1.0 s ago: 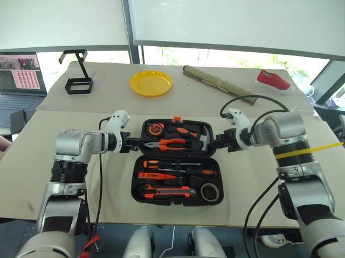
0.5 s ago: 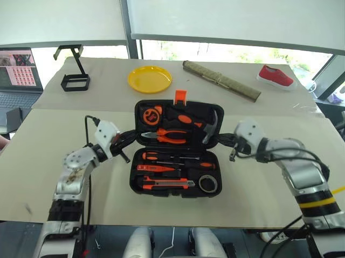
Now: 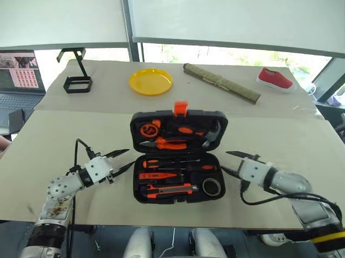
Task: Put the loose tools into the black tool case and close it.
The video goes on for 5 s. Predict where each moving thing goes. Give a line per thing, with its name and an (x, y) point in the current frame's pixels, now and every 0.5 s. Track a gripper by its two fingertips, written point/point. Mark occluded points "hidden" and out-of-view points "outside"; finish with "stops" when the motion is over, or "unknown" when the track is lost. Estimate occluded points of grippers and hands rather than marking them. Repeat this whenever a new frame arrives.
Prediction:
black tool case: (179, 156) (177, 159) (177, 159) (179, 159) (178, 155) (176, 158) (176, 175) (177, 180) (174, 178) (173, 167) (176, 163)
left gripper: (130, 149)/(135, 161) (122, 148)/(134, 164) (147, 144)/(144, 147) (146, 142)/(144, 145) (143, 138)/(142, 141) (137, 142)/(136, 145) (122, 153)/(126, 159) (120, 153)/(124, 162) (140, 152)/(140, 157) (144, 158)/(143, 162) (148, 136)/(147, 138)
right gripper: (225, 152)/(220, 166) (234, 147)/(220, 165) (205, 141)/(206, 144) (206, 140)/(208, 142) (208, 138)/(209, 140) (213, 143)/(213, 146) (227, 163)/(224, 169) (229, 184)/(226, 192) (204, 198)/(203, 201) (204, 170)/(204, 172) (215, 167)/(215, 168)

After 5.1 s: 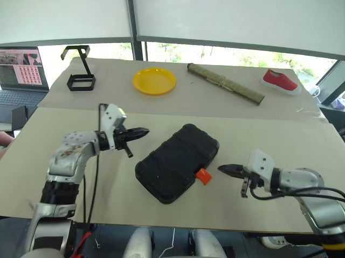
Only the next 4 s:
left gripper: (149, 130)/(148, 132) (171, 144)/(170, 146) (172, 146)/(172, 148) (172, 147)/(172, 148) (170, 146)/(170, 147) (172, 148)/(172, 149) (175, 150)/(174, 152) (173, 149)/(172, 151) (116, 160)/(125, 173)
right gripper: (218, 168)/(218, 169) (205, 177)/(205, 179) (205, 189)/(205, 191) (199, 180)/(199, 181) (196, 177)/(196, 179) (195, 175)/(195, 177) (194, 173)/(194, 175) (196, 171)/(196, 173) (229, 165)/(223, 182)

